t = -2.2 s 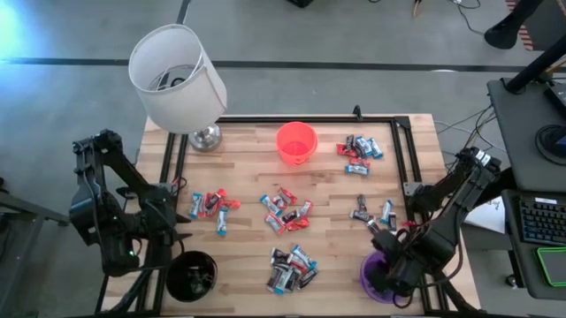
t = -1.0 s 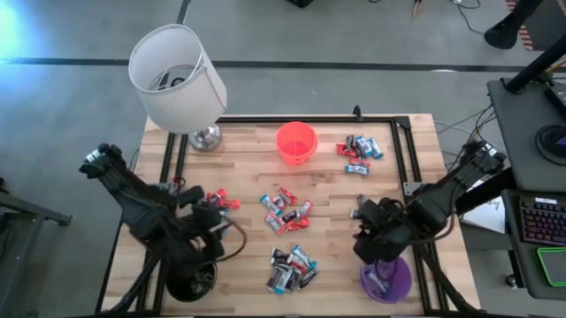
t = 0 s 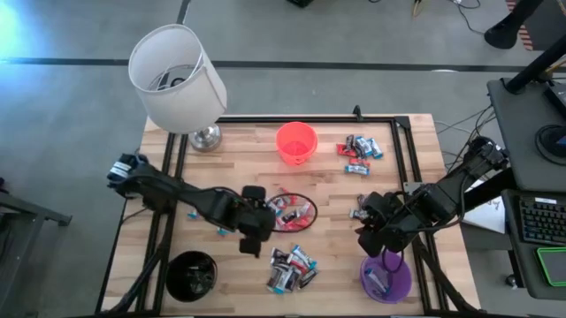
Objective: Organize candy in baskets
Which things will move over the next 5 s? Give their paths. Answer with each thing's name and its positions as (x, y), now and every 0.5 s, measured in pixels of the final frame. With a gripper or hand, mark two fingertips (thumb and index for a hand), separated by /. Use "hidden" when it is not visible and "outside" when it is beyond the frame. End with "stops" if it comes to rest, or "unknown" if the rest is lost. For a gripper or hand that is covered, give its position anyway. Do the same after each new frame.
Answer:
black candy bar: (280, 256) (280, 256) (280, 256) hidden hidden hidden hidden hidden (247, 252) hidden hidden
robot's left gripper: (267, 214)/(266, 227) (278, 227)/(275, 238) (282, 237)/(280, 249) (282, 249)/(279, 260) (284, 250)/(281, 260) (282, 253)/(282, 256) (275, 253)/(275, 253) (265, 247)/(265, 247) (246, 248)/(246, 248) (217, 258)/(217, 258) (200, 260)/(200, 260)

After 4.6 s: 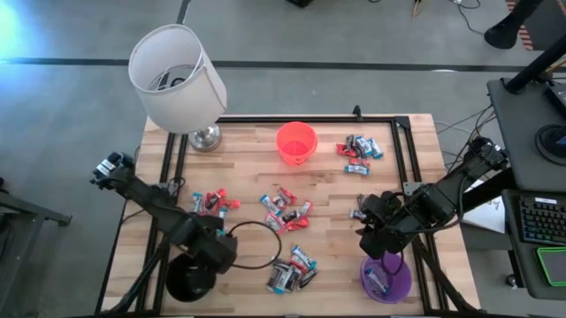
robot's left gripper: (214, 260)/(214, 260) (196, 263)/(196, 263) (191, 271)/(191, 271) (190, 268)/(192, 273) (185, 240)/(187, 245) (185, 213)/(186, 218) (185, 201)/(187, 206) (191, 190)/(193, 193) (192, 177)/(196, 180) (193, 176)/(196, 179) (196, 179)/(200, 183)
robot's right gripper: (357, 232)/(361, 223) (357, 232)/(361, 223) (357, 232)/(361, 223) (357, 232)/(361, 223) (347, 207)/(353, 200) (344, 180)/(350, 174) (352, 177)/(357, 171) stops

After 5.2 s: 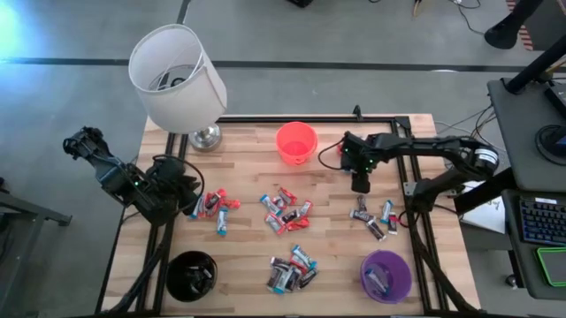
blue and white candy bar: (356, 170) hidden hidden hidden (361, 166) (363, 165) (366, 165) (371, 169) (371, 186) hidden (374, 260)
robot's right gripper: (353, 178)/(354, 171) (357, 172)/(359, 165) (356, 169)/(358, 165) (356, 170)/(358, 165) (359, 169)/(361, 162) (360, 167)/(361, 166) (364, 166)/(364, 166) (369, 170)/(369, 170) (368, 186)/(368, 186) (374, 226)/(374, 225) (378, 263)/(378, 263)

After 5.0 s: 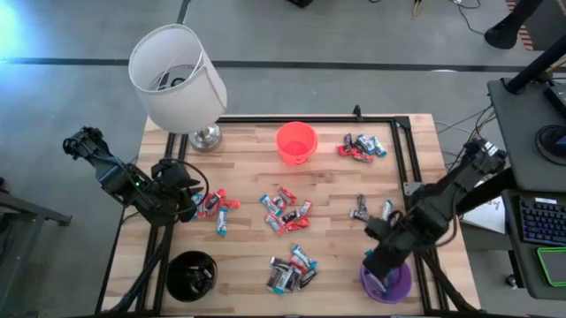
blue and white candy bar: (374, 260) (377, 268) hidden (379, 272) stops
blue and white candy bar: (222, 221) (222, 221) (222, 221) (222, 221) (222, 221) (222, 221) (222, 221) (222, 221) (222, 221) (227, 222) (237, 219)
robot's left gripper: (201, 184)/(203, 188) (201, 184)/(203, 188) (201, 188)/(203, 193) (200, 188)/(204, 195) (201, 196)/(206, 200) (201, 207)/(208, 209) (211, 224)/(218, 226) (216, 225)/(222, 227) (218, 225)/(223, 227) (225, 229)/(226, 230) (235, 224)/(235, 224)
robot's right gripper: (378, 263)/(378, 263) (382, 270)/(382, 270) (386, 272)/(391, 267) (375, 233)/(382, 227) (362, 197)/(368, 191) (362, 177)/(368, 170) (362, 173)/(368, 166) (362, 173)/(368, 166) (363, 173)/(368, 166) (362, 173)/(367, 166) (334, 183)/(338, 177)

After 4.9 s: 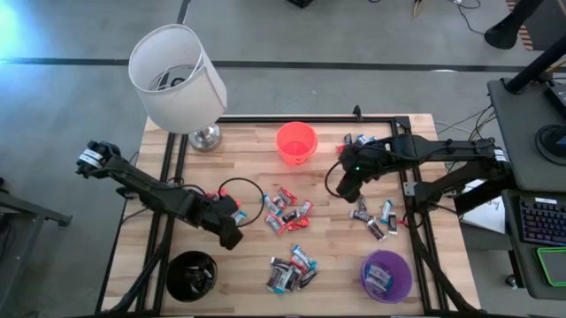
blue and white candy bar: (234, 222) (246, 210) (256, 201) (257, 199) (262, 202) (264, 203) (264, 202) (269, 201) (294, 212) (336, 233) hidden
person's left hand: outside outside outside outside outside outside outside (463, 72)/(466, 79) (395, 70)/(400, 76) (290, 77)/(297, 83) (163, 77)/(170, 82)
robot's left gripper: (233, 227)/(233, 227) (243, 213)/(243, 213) (254, 204)/(254, 204) (257, 202)/(257, 202) (261, 207)/(261, 207) (262, 206)/(262, 207) (263, 204)/(263, 204) (263, 200)/(263, 208) (254, 202)/(254, 211) (247, 202)/(248, 210) (244, 200)/(246, 209)
robot's right gripper: (341, 182)/(345, 175) (316, 187)/(319, 181) (290, 206)/(292, 197) (271, 208)/(273, 198) (267, 203)/(269, 194) (266, 200)/(267, 193) (266, 196)/(266, 196) (268, 196)/(268, 196) (296, 206)/(296, 206) (332, 234)/(332, 234) (380, 248)/(380, 248)

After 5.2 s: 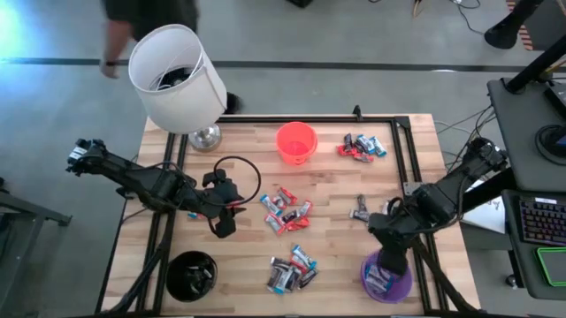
person's left hand: (103, 72)/(111, 78) (57, 43)/(51, 56) outside outside outside outside outside outside outside outside outside
person's right hand: outside outside (225, 43)/(222, 51) (294, 18)/(290, 25) (351, 14)/(343, 21) (413, 15)/(402, 19) outside outside outside outside outside
robot's left gripper: (244, 200)/(246, 208) (241, 200)/(243, 208) (239, 200)/(240, 207) (239, 200)/(240, 207) (239, 200)/(241, 208) (239, 200)/(241, 208) (240, 200)/(241, 208) (241, 196)/(243, 204) (241, 190)/(244, 198) (241, 186)/(245, 193) (241, 186)/(245, 193)
robot's right gripper: (388, 255)/(388, 255) (388, 263)/(388, 263) (387, 262)/(387, 261) (383, 264)/(385, 260) (365, 250)/(370, 242) (355, 209)/(362, 202) (353, 182)/(359, 175) (354, 158)/(359, 151) (361, 156)/(365, 150) (362, 160)/(367, 155) (365, 161)/(369, 157)

